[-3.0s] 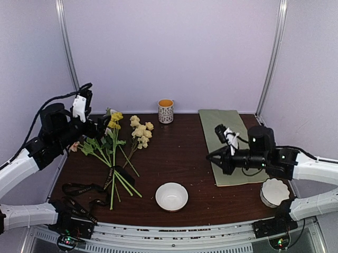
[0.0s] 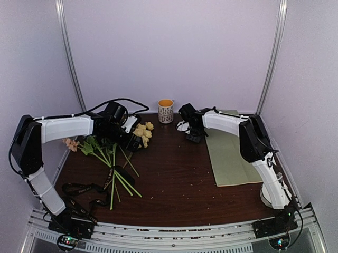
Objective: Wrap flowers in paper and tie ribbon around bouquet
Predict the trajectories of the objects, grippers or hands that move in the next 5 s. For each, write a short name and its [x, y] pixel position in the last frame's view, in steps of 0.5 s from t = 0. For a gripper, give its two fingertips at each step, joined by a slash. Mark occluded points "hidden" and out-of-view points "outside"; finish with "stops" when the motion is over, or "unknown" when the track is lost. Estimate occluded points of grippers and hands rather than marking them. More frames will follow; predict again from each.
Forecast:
green and peach wrapping paper: [231, 149] [231, 149] [231, 149] [232, 148] [234, 147] [230, 145] [207, 151] [186, 173] [185, 176] [182, 177] [179, 177]
robot's left gripper: [129, 140]/[143, 148] [129, 140]/[143, 148] [128, 139]/[142, 147] [124, 142]/[138, 150] [123, 142]/[137, 149] [122, 141]/[136, 148] [119, 142]/[133, 150] [117, 146]/[131, 153] [122, 154]/[135, 161] [132, 154]/[142, 164] [135, 154]/[143, 167]
robot's right gripper: [197, 135]/[197, 135] [195, 127]/[195, 126] [193, 143]/[207, 127] [212, 183]/[228, 173] [223, 182]/[229, 178] [229, 150]/[229, 150] [188, 172]/[188, 172] [177, 222]/[177, 209] [192, 157]/[207, 152] [202, 172]/[215, 173] [194, 167]/[204, 170]

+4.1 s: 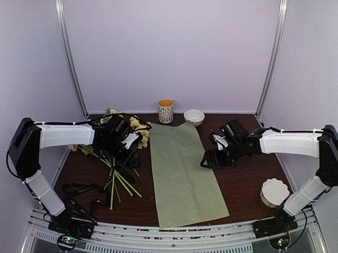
green and peach wrapping paper: [185, 177] [181, 177] [178, 177] [178, 177] [177, 177] [176, 177] [174, 177] [172, 175] [171, 166] [171, 158] [171, 150]
robot's left gripper: [127, 157]/[140, 166] [135, 152]/[144, 164] [136, 154]/[143, 167] [136, 154]/[143, 167] [136, 154]/[143, 167] [135, 154]/[143, 167] [135, 154]/[143, 167] [135, 154]/[143, 167] [131, 144]/[140, 156] [147, 124]/[159, 146] [163, 144]/[177, 172]
robot's right gripper: [201, 165]/[216, 164] [199, 171]/[211, 173] [193, 167]/[203, 170] [197, 170]/[207, 174] [196, 156]/[210, 160] [188, 154]/[199, 159] [184, 151]/[191, 157] [183, 156]/[185, 158] [185, 149]/[186, 149] [177, 128]/[177, 128] [178, 105]/[178, 105]

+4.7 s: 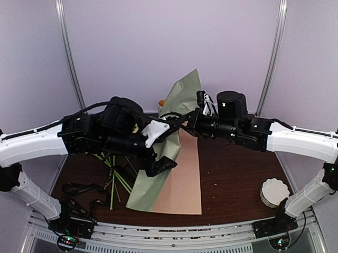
green and peach wrapping paper: [172, 156] [170, 146] [176, 139] [182, 127] [174, 126] [162, 131] [155, 136] [153, 140] [152, 139] [156, 134] [170, 139]
robot's left gripper: [163, 139]/[175, 164] [153, 140]/[168, 168] [142, 133]/[142, 133] [168, 128]/[168, 129] [140, 104]/[140, 104] [115, 127]/[115, 127] [115, 137]/[115, 137] [117, 136]/[117, 136] [118, 135]/[118, 135] [118, 132]/[118, 132] [124, 128]/[124, 128]
robot's right gripper: [175, 121]/[175, 122] [179, 103]/[179, 104] [193, 98]/[194, 98] [211, 85]/[212, 85] [197, 80]/[205, 78] [211, 120]/[227, 119] [205, 131]/[216, 140] [195, 127]/[204, 138] [197, 121]/[205, 132] [204, 118]/[204, 119] [248, 122]/[248, 122]

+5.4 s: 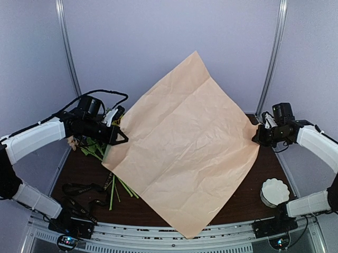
green and peach wrapping paper: [183, 146] [185, 155] [187, 168] [191, 166] [194, 163] [188, 163] [178, 162] [193, 169] [204, 173] [202, 174] [200, 175]
robot's left gripper: [127, 140]/[127, 140] [127, 150]/[127, 151] [135, 162]/[135, 162] [141, 157]/[141, 157] [142, 153]/[148, 155] [138, 133]/[146, 136] [133, 134]/[139, 135] [155, 153]/[155, 153] [145, 151]/[160, 152] [149, 142]/[161, 147] [158, 143]/[166, 148]
robot's right gripper: [253, 139]/[253, 139] [253, 139]/[253, 139] [251, 154]/[251, 154] [251, 152]/[252, 152] [254, 144]/[266, 146] [257, 126]/[274, 129] [244, 131]/[261, 132] [241, 153]/[257, 153] [235, 167]/[251, 166] [229, 161]/[243, 157] [183, 162]/[197, 160]

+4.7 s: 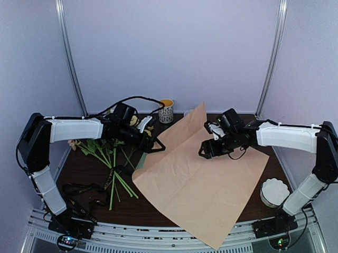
peach flower stem: [94, 157] [94, 157] [94, 157] [94, 157] [94, 160] [93, 160] [94, 148] [98, 116] [102, 84] [118, 65] [154, 71]
black ribbon: [94, 193] [94, 193] [94, 193] [94, 193] [94, 193] [94, 193] [93, 193] [90, 192] [87, 192] stops
robot's left gripper: [155, 144]/[164, 149] [161, 135]/[167, 142] [147, 115]/[155, 121] [111, 145]/[117, 145] [96, 158]/[103, 154] [94, 154]/[101, 149] [92, 161]/[102, 155] [91, 150]/[91, 150] [91, 100]/[91, 100] [108, 83]/[108, 83] [159, 90]/[159, 90]
robot's right gripper: [199, 154]/[213, 151] [190, 170]/[204, 166] [192, 170]/[206, 167] [193, 157]/[208, 153] [199, 162]/[214, 157] [199, 163]/[214, 157] [200, 165]/[214, 159] [201, 166]/[216, 160] [200, 160]/[215, 154] [189, 146]/[203, 140] [161, 115]/[172, 108]

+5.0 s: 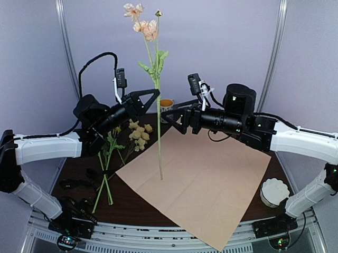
peach flower stem: [154, 71] [168, 83] [199, 119] [203, 139] [201, 148] stops
blue flower stem: [99, 154] [99, 154] [99, 154] [99, 154] [99, 154] [98, 153] [86, 136] [74, 95] [99, 66] [157, 74] [183, 90]
robot's left gripper: [158, 91]/[158, 91] [165, 92]/[165, 92] [146, 91]/[157, 91] [109, 148]/[119, 148] [100, 146]/[110, 146] [98, 157]/[104, 155] [89, 144]/[90, 143] [77, 103]/[79, 103] [107, 84]/[108, 84] [162, 99]/[163, 100] [150, 101]/[159, 101]
robot's right gripper: [162, 115]/[173, 108] [160, 116]/[163, 114] [194, 136]/[195, 136] [205, 154]/[206, 154] [204, 158]/[216, 157] [205, 154]/[218, 152] [206, 149]/[219, 148] [207, 146]/[220, 144] [183, 143]/[194, 136] [157, 134]/[165, 128] [183, 131]/[184, 131]

